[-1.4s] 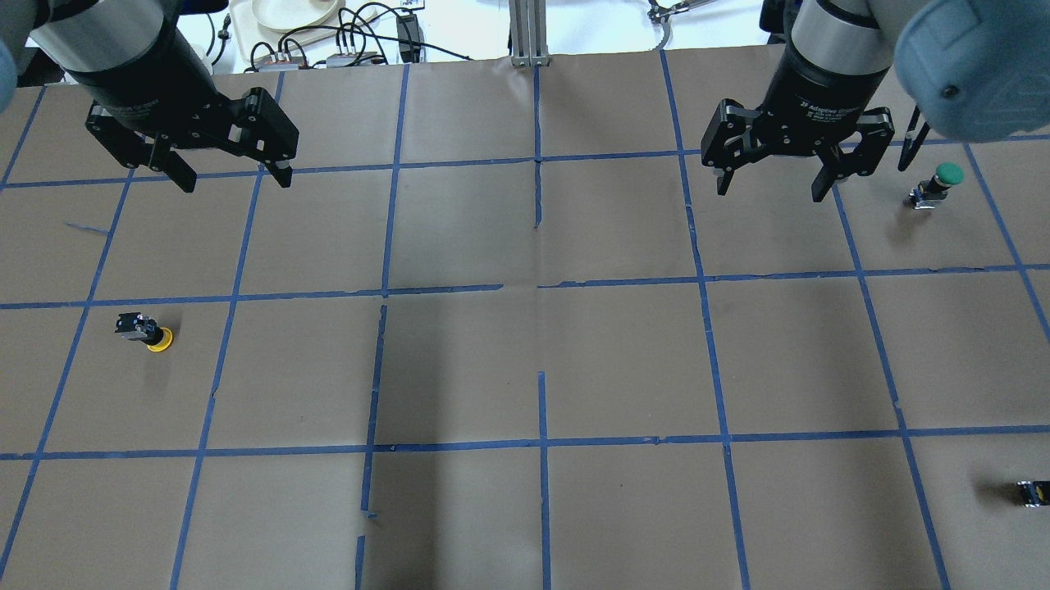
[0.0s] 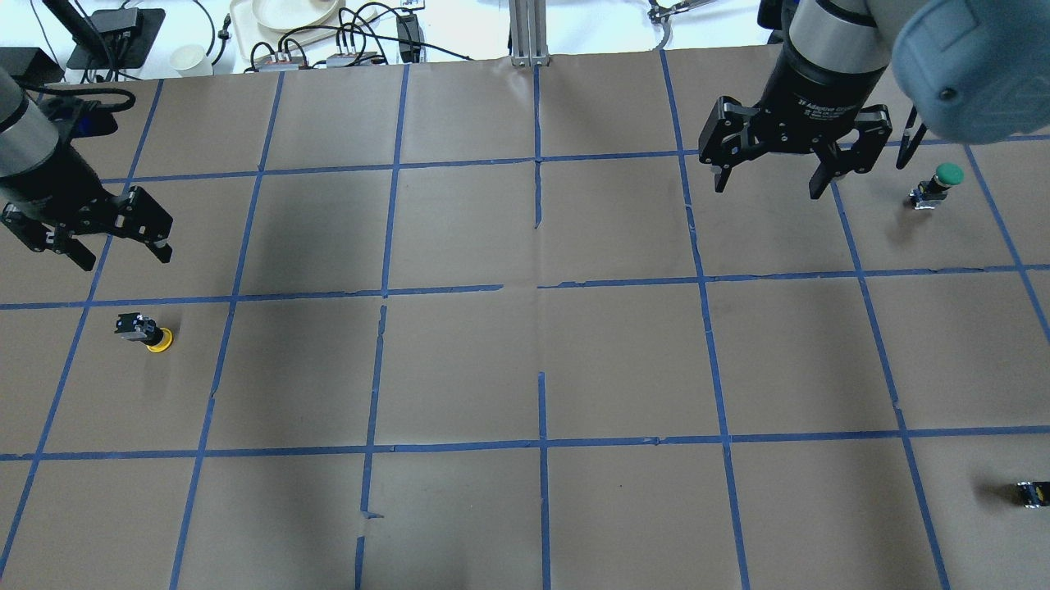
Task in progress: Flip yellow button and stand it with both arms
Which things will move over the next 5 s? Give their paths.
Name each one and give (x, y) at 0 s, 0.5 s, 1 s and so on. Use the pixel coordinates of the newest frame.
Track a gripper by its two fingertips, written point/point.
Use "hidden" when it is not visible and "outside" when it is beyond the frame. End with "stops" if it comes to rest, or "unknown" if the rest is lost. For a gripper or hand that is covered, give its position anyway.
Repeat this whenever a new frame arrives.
yellow push button: (144, 333) (144, 333) (144, 333) (147, 329) (161, 313) (174, 297) (203, 273) (325, 211) (427, 147) (465, 107) (501, 68)
robot's left gripper: (95, 262)/(168, 254) (93, 287)/(153, 277) (108, 316)/(164, 308) (109, 331)/(161, 324) (122, 326)/(160, 321) (134, 319)/(158, 316) (177, 265)/(201, 261) (304, 210)/(319, 195) (416, 149)/(422, 122) (484, 98)/(481, 62) (494, 76)/(487, 36)
robot's right gripper: (727, 186)/(814, 193) (727, 187)/(814, 194) (727, 188)/(815, 196) (729, 189)/(816, 196) (728, 189)/(816, 197) (728, 190)/(816, 197) (729, 190)/(816, 197) (742, 190)/(831, 195) (778, 213)/(875, 212) (738, 222)/(827, 237) (724, 154)/(788, 206)

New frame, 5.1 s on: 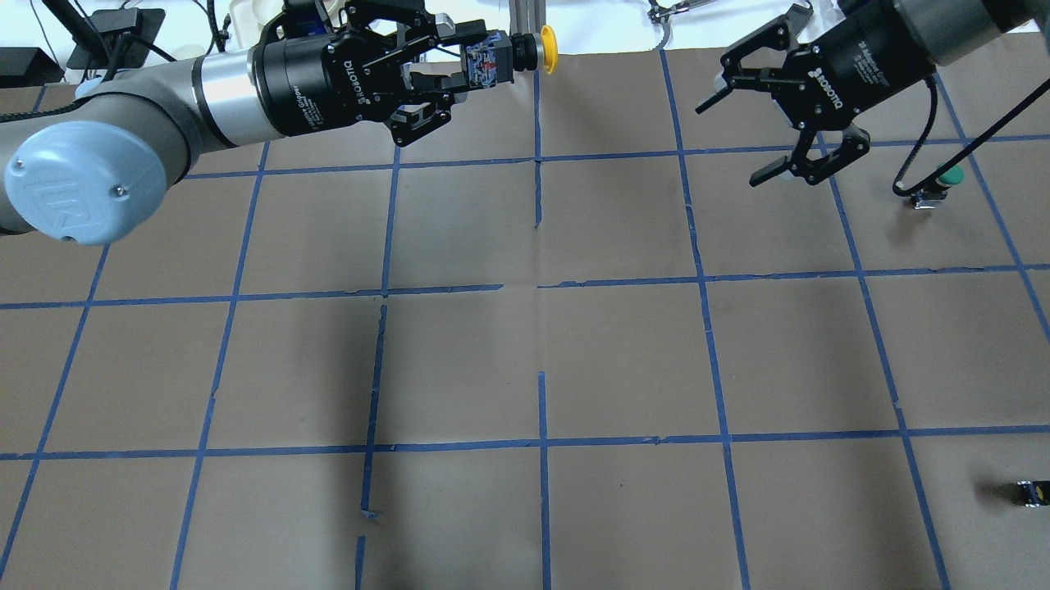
yellow push button: (510, 57) (522, 53) (533, 49) (535, 52) (535, 52) (535, 54) (535, 57) (539, 55) (560, 51) (621, 97) (681, 209)
robot's left gripper: (497, 72)/(490, 31) (513, 66)/(504, 23) (521, 68)/(513, 25) (522, 70)/(514, 27) (522, 70)/(513, 27) (523, 70)/(515, 26) (523, 70)/(514, 24) (511, 95)/outside (472, 114)/(469, 16) (395, 149)/(412, 77) (330, 200)/(376, 160)
robot's right gripper: (708, 120)/(760, 185) (665, 13)/(686, 111) outside/(588, 106) outside/(571, 94) outside/(572, 98) (554, 24)/(572, 101) (552, 38)/(564, 89) (554, 40)/(564, 86) (585, 17)/(594, 64) (630, 53)/(650, 88) (670, 192)/(695, 194)

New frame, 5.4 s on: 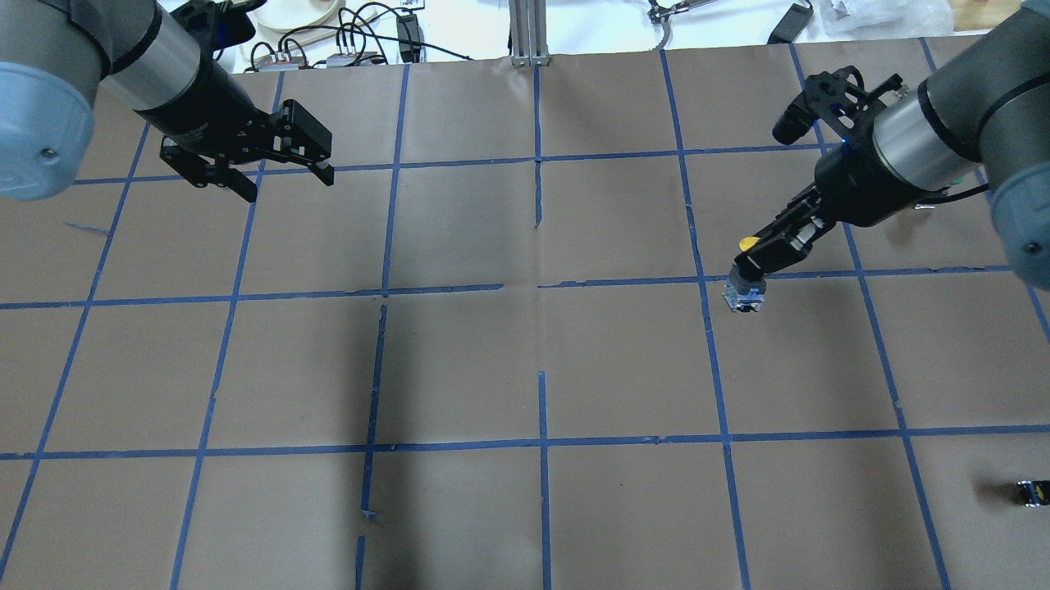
yellow push button: (746, 277) (840, 285) (918, 289) (975, 303) (1002, 318) (998, 317) (992, 317) (984, 319) (975, 321) stops
robot's left gripper: (264, 195)/(333, 178) (238, 185)/(318, 179) (242, 191)/(324, 188) (245, 190)/(327, 188) (240, 185)/(323, 183) (237, 184)/(321, 182) (237, 185)/(321, 184) (238, 186)/(321, 184) (236, 185)/(320, 184) stops
robot's right gripper: (737, 263)/(754, 245) (843, 291)/(846, 263) (929, 295)/(919, 266) (990, 316)/(969, 289) (1032, 345)/(1009, 319) (1033, 335)/(1011, 311) (1019, 328)/(999, 303) (1014, 334)/(993, 308) (1040, 346)/(996, 289) outside/(1013, 241) (1036, 256)/(1015, 184)

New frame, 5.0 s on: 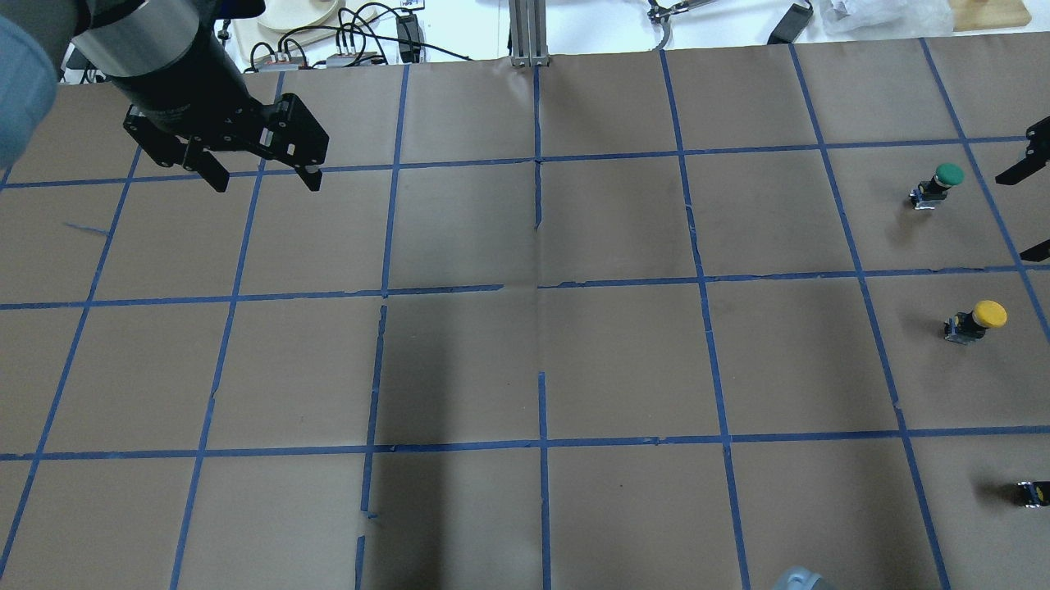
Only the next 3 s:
robot's left gripper: (229, 185)/(314, 183) (196, 187)/(284, 186) (197, 187)/(284, 186) (222, 190)/(306, 184) stops
robot's right gripper: (1037, 256)/(1015, 185) (897, 232)/(906, 165) (761, 199)/(813, 152) (705, 137)/(780, 116) (700, 131)/(790, 125) (704, 121)/(798, 115) (702, 115)/(795, 109)

